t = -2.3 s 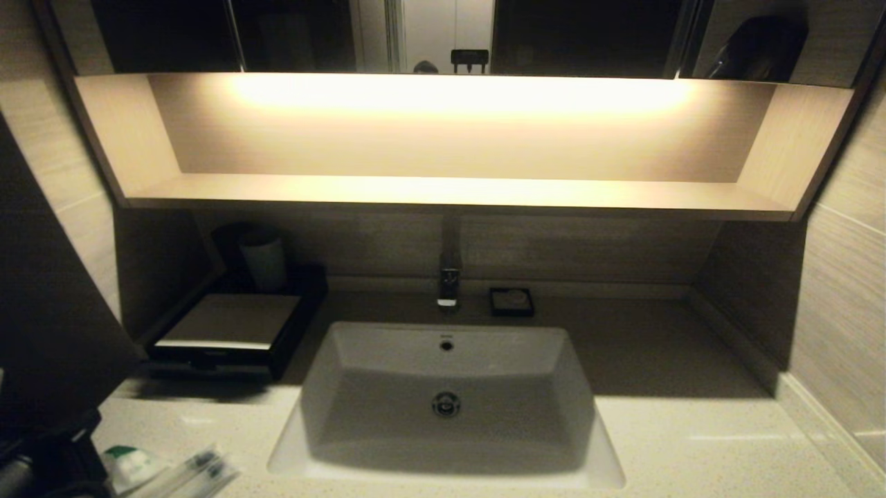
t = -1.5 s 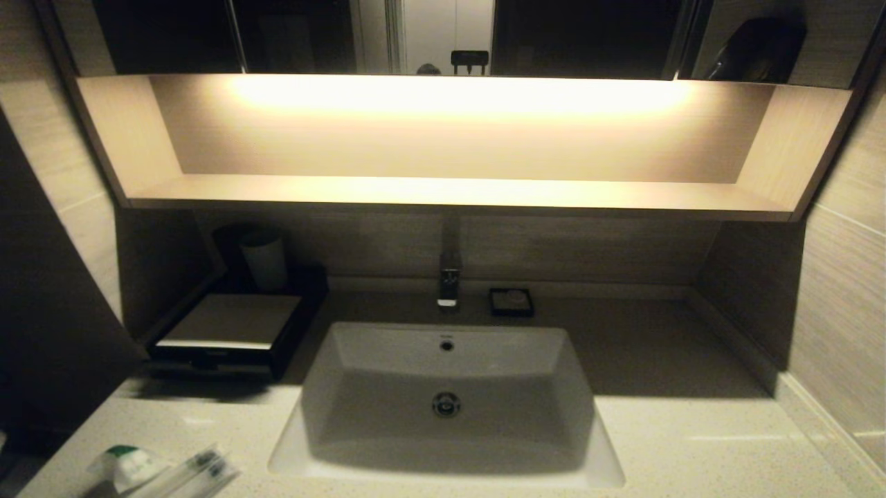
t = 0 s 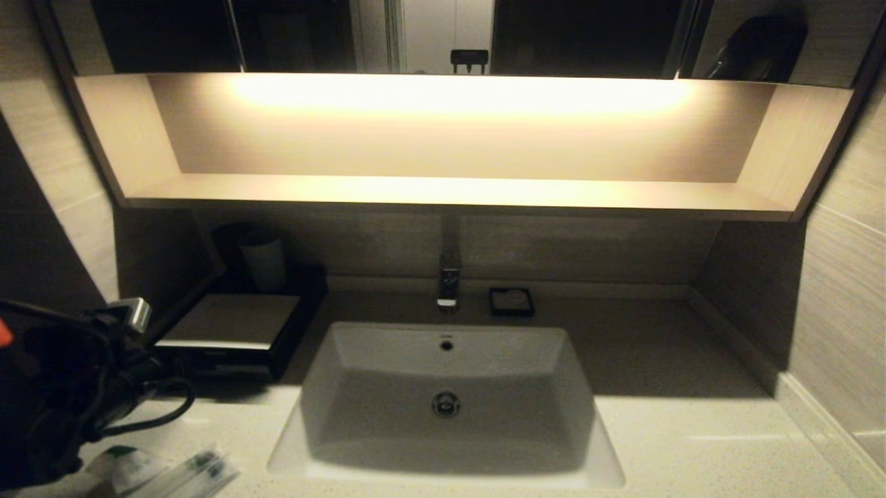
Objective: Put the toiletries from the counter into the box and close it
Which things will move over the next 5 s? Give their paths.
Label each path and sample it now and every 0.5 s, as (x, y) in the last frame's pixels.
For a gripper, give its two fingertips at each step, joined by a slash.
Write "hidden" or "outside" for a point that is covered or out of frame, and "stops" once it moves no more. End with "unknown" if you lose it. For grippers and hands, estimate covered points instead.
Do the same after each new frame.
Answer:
robot's left gripper: (180, 359)/(182, 359) (190, 361)/(191, 361) (195, 365)/(197, 364) (201, 366)/(202, 366) (201, 365)/(203, 364) (203, 361)/(204, 361) (205, 360)/(207, 359) (209, 358)/(211, 358) stops

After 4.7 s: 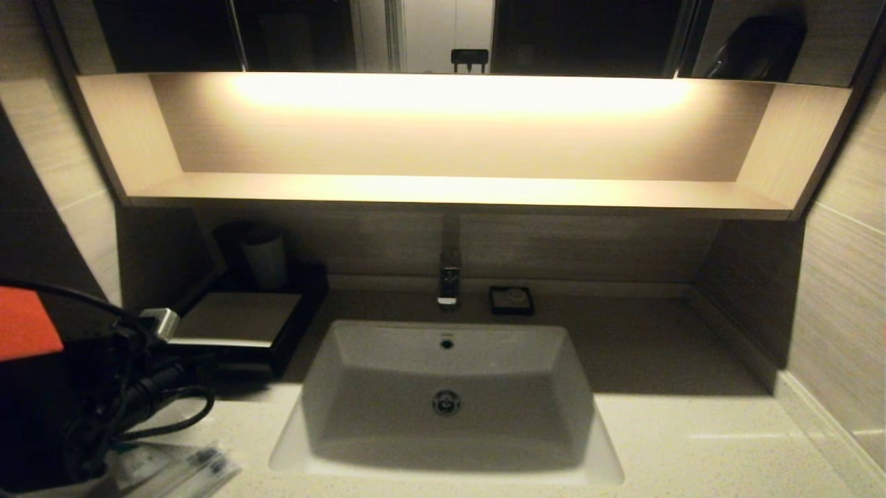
black amenity box drawer: (226, 340) (226, 340) (226, 340) (226, 340) (226, 340) (226, 340) (225, 341) (223, 344) (221, 349) (218, 353) (215, 357)
robot's left gripper: (216, 358)/(217, 358) (216, 358)/(218, 358) (217, 358)/(219, 358) (218, 358)/(219, 358) (219, 360)/(220, 360) (219, 362)/(221, 362) (220, 364)/(221, 364) (218, 368)/(220, 368) (216, 372)/(217, 372) (215, 376)/(216, 376) (212, 380)/(214, 380)

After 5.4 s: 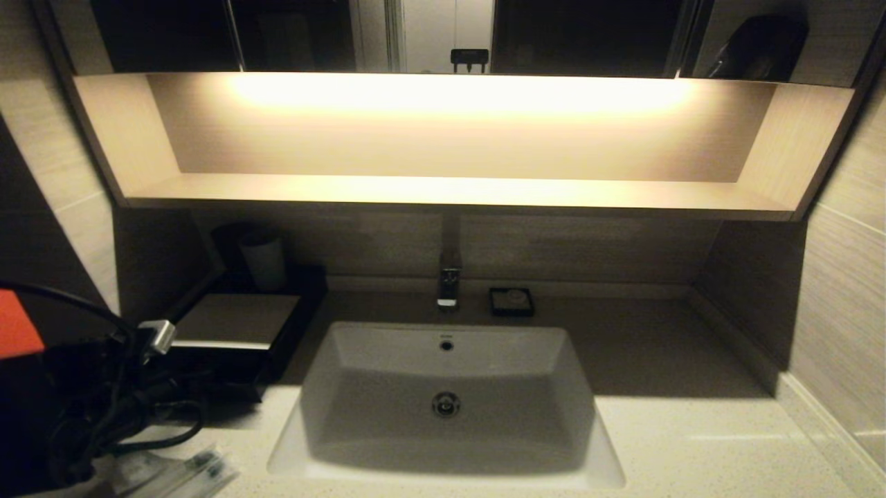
black amenity box drawer: (213, 360) (209, 364) (205, 369) (203, 372) (200, 375) (197, 379) (196, 382) (194, 384) stops
robot's left gripper: (208, 381)/(210, 381) (201, 384)/(203, 384) (199, 391)/(200, 391) (198, 395)/(199, 395) (195, 397)/(197, 397) (194, 402)/(195, 402) (192, 405)/(193, 405) (191, 410)/(192, 410) (189, 413)/(191, 413) (188, 412)/(190, 412) (186, 392)/(188, 392)

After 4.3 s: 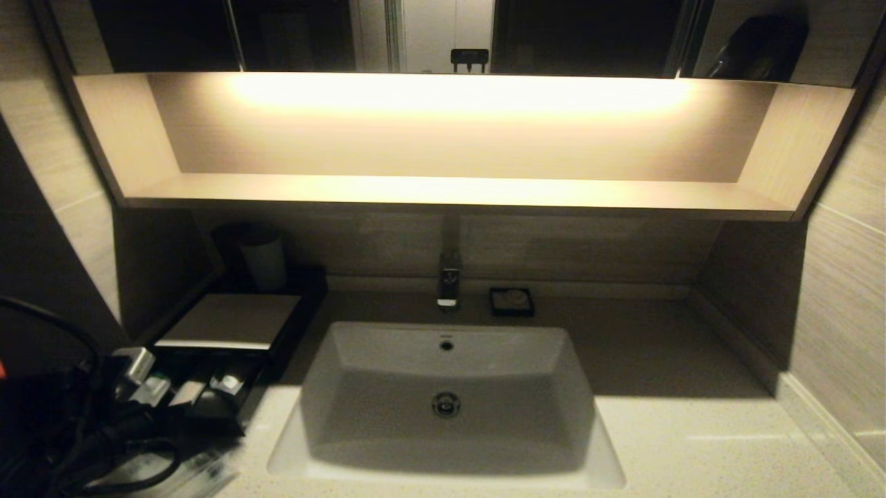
robot's left gripper: (189, 413)/(191, 413) (187, 400)/(189, 400) (184, 386)/(186, 386) (161, 380)/(163, 379) (120, 413)/(122, 412) (99, 449)/(101, 448) (96, 461)/(108, 458) (78, 470)/(133, 454) (79, 474)/(148, 452) (82, 478)/(156, 455) (93, 473)/(166, 451)

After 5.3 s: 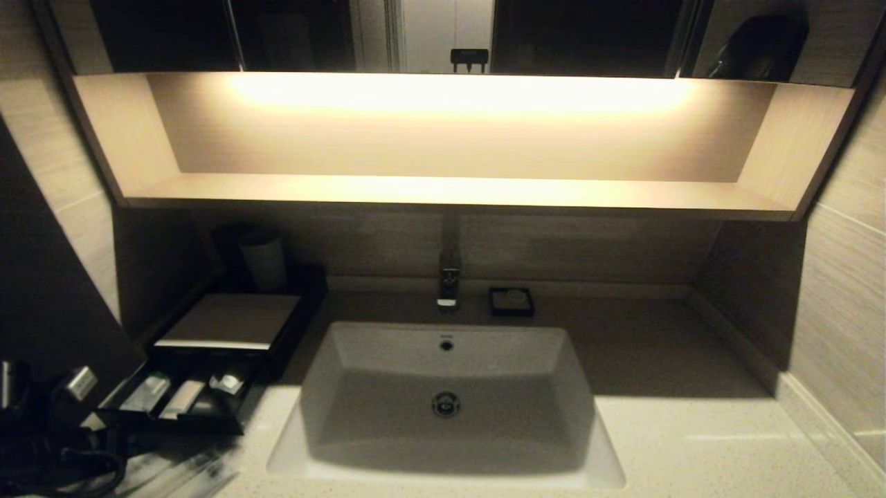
small white and green packet: (133, 468) (134, 468) (123, 436) (115, 402) (177, 363) (207, 363) (213, 369) (216, 376) (219, 379) stops
robot's left gripper: (104, 468)/(162, 451) (132, 458)/(133, 457) (118, 441)/(120, 441) (107, 390)/(110, 389) (181, 353)/(183, 352) (196, 353)/(198, 352) (201, 363)/(203, 363) (202, 369)/(204, 368) (204, 373)/(206, 372) (206, 375)/(208, 374) (208, 380)/(210, 379)

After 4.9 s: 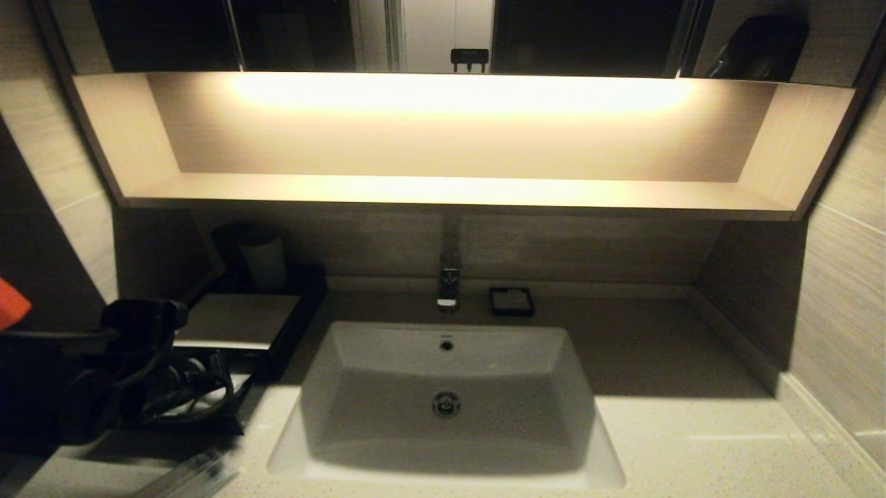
robot's left gripper: (208, 379)/(210, 379) (194, 384)/(223, 374) (174, 379)/(230, 359) (168, 372)/(234, 350) (211, 367)/(227, 363) (217, 373)/(219, 373) (201, 378)/(203, 377) (199, 387)/(200, 387) (198, 391)/(200, 391) (198, 392)/(200, 392) (189, 364)/(191, 363)

